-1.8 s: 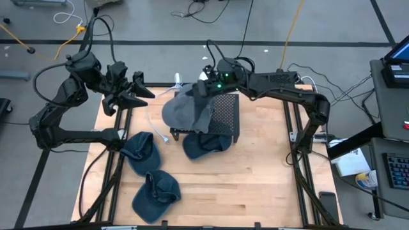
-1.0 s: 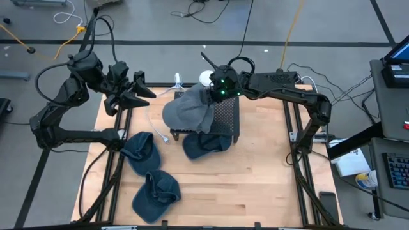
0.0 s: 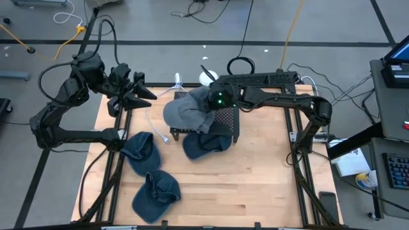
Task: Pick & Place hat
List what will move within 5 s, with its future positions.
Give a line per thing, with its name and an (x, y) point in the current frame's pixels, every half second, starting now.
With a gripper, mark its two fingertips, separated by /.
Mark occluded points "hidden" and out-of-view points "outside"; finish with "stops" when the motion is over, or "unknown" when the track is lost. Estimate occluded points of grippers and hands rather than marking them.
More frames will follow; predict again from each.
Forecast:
blue baseball cap: (206, 142) (206, 142) (206, 142) (206, 142) (206, 142) (207, 144) (211, 149) (222, 148) (243, 123) (259, 111) (271, 98)
robot's left gripper: (156, 98)/(151, 105) (157, 98)/(151, 105) (157, 98)/(152, 103) (159, 93)/(153, 100) (159, 93)/(153, 100) (159, 94)/(153, 101) (158, 94)/(152, 102) (159, 94)/(152, 102) (158, 93)/(152, 100) (160, 85)/(156, 92) (160, 77)/(156, 79)
robot's right gripper: (199, 104)/(201, 103) (203, 96)/(209, 95) (212, 128)/(214, 120) (211, 164)/(209, 152) (199, 167)/(196, 157) (200, 156)/(198, 150) (205, 169)/(205, 168) (224, 155)/(224, 155) (244, 132)/(244, 132) (274, 118)/(274, 117) (291, 111)/(292, 111)

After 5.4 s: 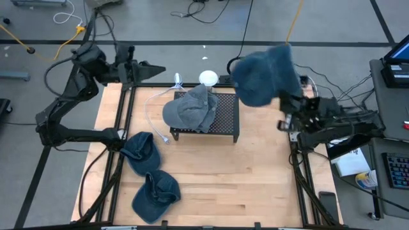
blue baseball cap: (265, 76) (231, 56) (209, 42) (206, 39) (203, 40) (199, 42) (194, 61) (176, 70) (200, 82) (209, 91) (214, 99)
robot's left gripper: (166, 68)/(162, 70) (178, 59)/(173, 61) (183, 53)/(178, 55) (184, 47)/(183, 49) (191, 53)/(190, 54) (178, 51)/(177, 51) (165, 49)/(164, 49) (168, 51)/(168, 51) (196, 61)/(195, 61) (224, 81)/(224, 81) (226, 98)/(226, 97)
robot's right gripper: (282, 88)/(282, 87) (244, 63)/(244, 63) (219, 58)/(220, 57) (222, 53)/(222, 52) (219, 54)/(219, 54) (219, 53)/(219, 53) (206, 80)/(207, 73) (238, 115)/(236, 106) (268, 109)/(264, 99) (270, 110)/(266, 100) (265, 115)/(261, 106)

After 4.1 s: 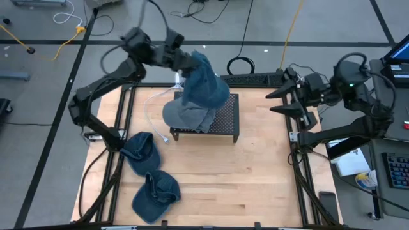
blue baseball cap: (204, 84) (210, 93) (215, 101) (219, 107) (221, 107) (214, 106) (208, 105) (205, 105) (212, 107) (212, 109) (213, 111)
robot's left gripper: (202, 65)/(202, 64) (227, 86)/(227, 85) (225, 98)/(225, 97) (218, 101)/(218, 101) (217, 99)/(219, 99) (218, 92)/(221, 91) (205, 93)/(206, 94) (208, 91)/(209, 92) (215, 96)/(215, 97) (218, 99)/(218, 99) (216, 105)/(216, 105)
robot's right gripper: (270, 109)/(266, 98) (269, 111)/(265, 101) (265, 115)/(261, 106) (266, 115)/(263, 106) (266, 115)/(263, 106) (266, 116)/(263, 107) (266, 117)/(263, 107) (266, 117)/(263, 107) (266, 117)/(262, 107) (260, 118)/(257, 108) (255, 118)/(252, 109)

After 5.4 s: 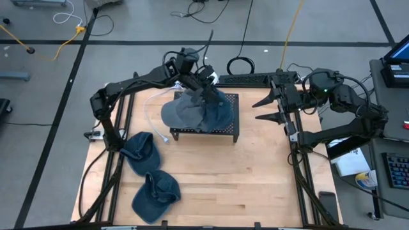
robot's left gripper: (222, 101)/(222, 101) (224, 98)/(224, 98) (223, 97)/(223, 97) (219, 97)/(220, 97) (213, 92)/(216, 91) (212, 83)/(213, 84) (207, 84)/(205, 86) (206, 87)/(205, 87) (206, 91)/(205, 91) stops
robot's right gripper: (256, 117)/(253, 108) (255, 117)/(253, 107) (255, 117)/(253, 107) (251, 121)/(248, 112) (251, 121)/(248, 112) (236, 114)/(236, 106) (218, 112)/(219, 106) (218, 111)/(219, 104) (232, 105)/(232, 98) (218, 117)/(217, 110) (212, 125)/(212, 119)

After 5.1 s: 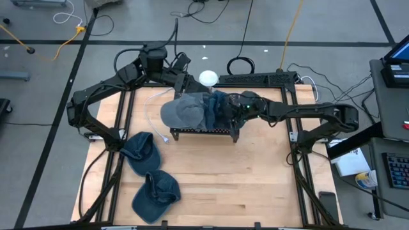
blue baseball cap: (157, 195) (157, 195) (157, 195) (157, 195) (157, 195) (157, 195) (157, 195) (157, 195) (157, 195) (161, 187) (166, 175)
robot's left gripper: (208, 90)/(208, 90) (208, 92)/(208, 91) (188, 122)/(191, 123) (153, 159)/(157, 162) (130, 175)/(134, 179) (128, 180)/(136, 189) (126, 181)/(136, 190) (131, 188)/(140, 196) (137, 194)/(144, 202) (142, 200)/(142, 200) (157, 187)/(157, 187)
robot's right gripper: (213, 125)/(212, 119) (218, 116)/(218, 108) (236, 109)/(236, 100) (247, 120)/(244, 111) (248, 128)/(244, 119) (248, 128)/(244, 119) (245, 133)/(242, 125) (245, 135)/(242, 126) stops

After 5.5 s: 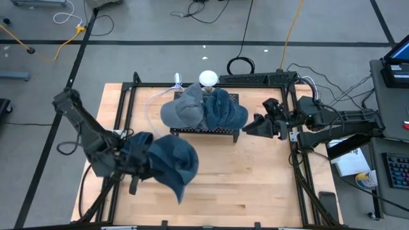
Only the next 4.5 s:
blue baseball cap: (172, 164) (160, 142) (167, 124) (191, 112) (217, 101) (219, 104) (223, 105) (248, 100) (248, 100) (245, 90)
robot's left gripper: (165, 173)/(165, 174) (165, 137)/(165, 138) (171, 114)/(171, 114) (197, 93)/(197, 93) (224, 93)/(224, 93) (226, 95)/(226, 96) (229, 93)/(227, 98) (228, 86)/(219, 99) (220, 92)/(209, 93) (193, 88)/(193, 88)
robot's right gripper: (247, 132)/(243, 130) (246, 126)/(242, 129) (247, 99)/(237, 108) (238, 95)/(228, 106) (250, 98)/(235, 107) (249, 107)/(245, 109) (255, 104)/(255, 104) (280, 104)/(280, 104) (275, 107)/(275, 107) (275, 97)/(275, 97)

